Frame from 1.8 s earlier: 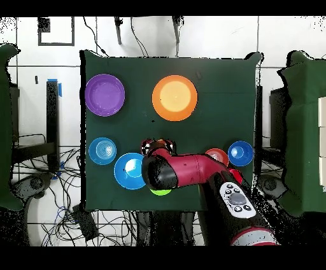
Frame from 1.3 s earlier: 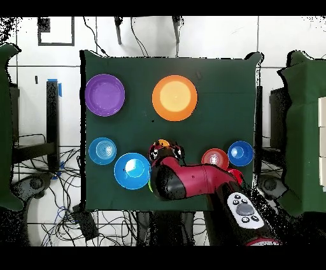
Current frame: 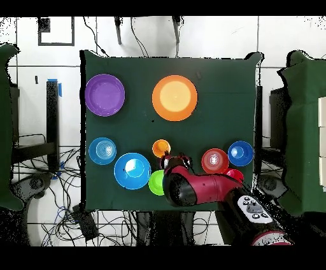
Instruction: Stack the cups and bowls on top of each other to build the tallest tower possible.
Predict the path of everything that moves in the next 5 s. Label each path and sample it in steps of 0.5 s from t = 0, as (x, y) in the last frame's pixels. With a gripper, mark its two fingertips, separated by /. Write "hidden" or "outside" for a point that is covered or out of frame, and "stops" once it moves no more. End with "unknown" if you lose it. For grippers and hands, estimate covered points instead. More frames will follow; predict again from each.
gripper: (169, 151)/(178, 152) (168, 156)/(177, 156) (170, 151)/(180, 151) (172, 148)/(182, 148) (172, 147)/(182, 147) (172, 147)/(181, 147) (169, 147)/(179, 147) (165, 151)/(175, 150) (148, 151)/(158, 150) (145, 149)/(155, 148) (148, 155)/(158, 154)

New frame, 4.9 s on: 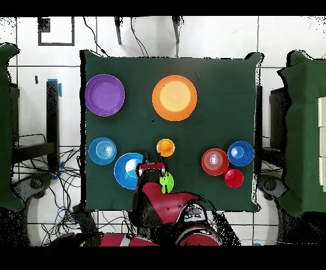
gripper: (148, 154)/(158, 153) (147, 160)/(157, 160) (147, 161)/(156, 160) (147, 158)/(157, 158) (157, 149)/(167, 150) (163, 146)/(173, 147) (159, 146)/(169, 147) (158, 146)/(168, 146) (155, 149)/(165, 149) (154, 154)/(163, 155) (155, 157)/(164, 157)

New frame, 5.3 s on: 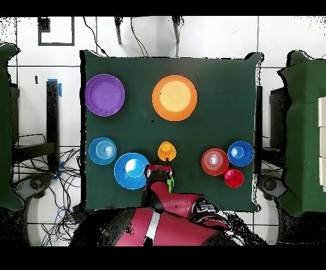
gripper: (156, 157)/(165, 158) (156, 157)/(166, 157) (155, 154)/(165, 155) (155, 149)/(165, 150) (156, 143)/(166, 143) (156, 141)/(165, 142) (157, 141)/(166, 142) (161, 144)/(161, 144) (161, 144)/(161, 144) (164, 143)/(164, 143) (168, 139)/(168, 139)

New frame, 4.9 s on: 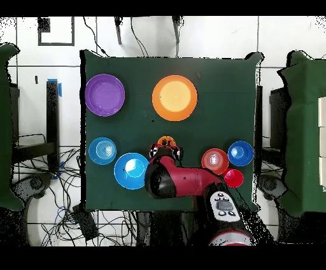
gripper: (168, 140)/(168, 140) (171, 136)/(171, 136) (169, 136)/(169, 136) (162, 137)/(162, 137) (155, 141)/(155, 141) (158, 144)/(158, 144) (158, 145)/(158, 145) (155, 146)/(155, 146) (159, 145)/(159, 145) stops

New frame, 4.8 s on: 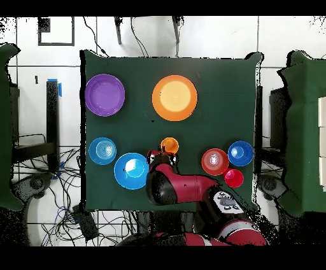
gripper: (162, 146)/(162, 146) (159, 148)/(159, 148) (159, 148)/(159, 148) (159, 148)/(159, 148) (164, 142)/(164, 142) (167, 136)/(167, 136) (159, 138)/(159, 138) (145, 135)/(149, 136) (130, 140)/(140, 141) (126, 148)/(136, 150) (134, 159)/(144, 160)

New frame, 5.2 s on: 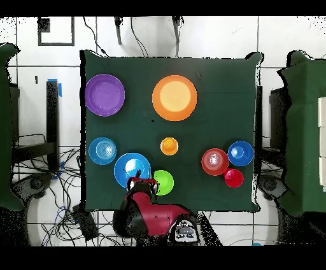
gripper: (142, 172)/(152, 173) (145, 192)/(154, 193) (135, 201)/(145, 202) (139, 201)/(148, 202) (141, 199)/(150, 200) (145, 195)/(154, 196) (148, 195)/(157, 196) (148, 195)/(157, 196) (150, 199)/(159, 199) (150, 199)/(159, 200) (146, 197)/(155, 198)

